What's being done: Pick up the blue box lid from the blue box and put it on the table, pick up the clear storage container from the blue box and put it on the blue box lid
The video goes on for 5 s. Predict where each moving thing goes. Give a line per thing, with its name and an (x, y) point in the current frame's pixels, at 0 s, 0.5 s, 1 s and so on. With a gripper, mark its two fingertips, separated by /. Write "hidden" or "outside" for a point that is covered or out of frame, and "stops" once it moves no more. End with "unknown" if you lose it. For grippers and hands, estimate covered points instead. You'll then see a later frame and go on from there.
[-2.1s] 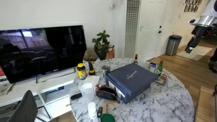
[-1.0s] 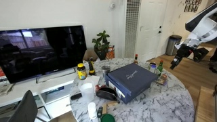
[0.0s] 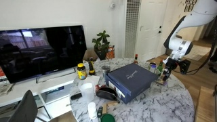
blue box lid: (132, 77) (132, 77) (132, 77) (132, 77) (132, 77) (134, 75) (138, 68) (144, 64) (159, 77) (169, 94) (172, 95)
gripper: (164, 81)/(165, 75) (158, 80)/(159, 75) (154, 80)/(155, 75) (153, 80)/(154, 74) (153, 78)/(154, 73) (154, 77)/(154, 74) (157, 71)/(158, 68) (166, 63)/(167, 59) (182, 70)/(182, 66) (189, 81)/(188, 78) (190, 83)/(189, 80)

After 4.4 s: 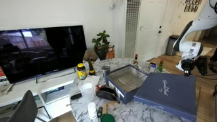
blue box lid: (168, 94) (171, 95) (175, 96) (170, 97) (162, 98) (159, 101) (158, 104) stops
gripper: (188, 80)/(188, 76) (189, 83)/(188, 80) (197, 81)/(196, 78) (196, 81)/(194, 77) (184, 84)/(182, 80) (182, 88)/(178, 83) (180, 88)/(174, 83) (167, 77)/(162, 74) (149, 71)/(146, 69) (144, 74)/(144, 76) (139, 76)/(142, 80)

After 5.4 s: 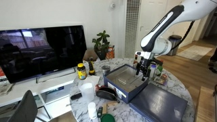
clear storage container: (130, 80) (130, 80) (129, 78) (127, 77) (126, 74) (126, 73) (127, 69) (128, 65) (132, 68) (139, 74) (146, 81)
gripper: (137, 76)/(143, 81) (134, 76)/(140, 80) (135, 77)/(137, 79) (135, 78)/(136, 79) (134, 77)/(135, 77) (135, 76)/(135, 76) (135, 76)/(135, 77) (136, 70)/(136, 71) (142, 64)/(142, 65) (154, 67)/(155, 67) (163, 76)/(163, 77)

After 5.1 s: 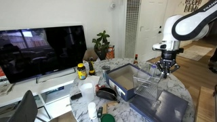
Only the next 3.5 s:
clear storage container: (148, 82) (151, 84) (154, 86) (155, 88) (156, 90) (156, 94) (156, 96) (156, 96)
gripper: (165, 78)/(165, 78) (164, 78)/(165, 78) (165, 77)/(166, 77) (174, 81)/(175, 81) (175, 83)/(176, 83) (170, 86)/(170, 87) (165, 87)/(174, 88) (160, 77)/(174, 82)

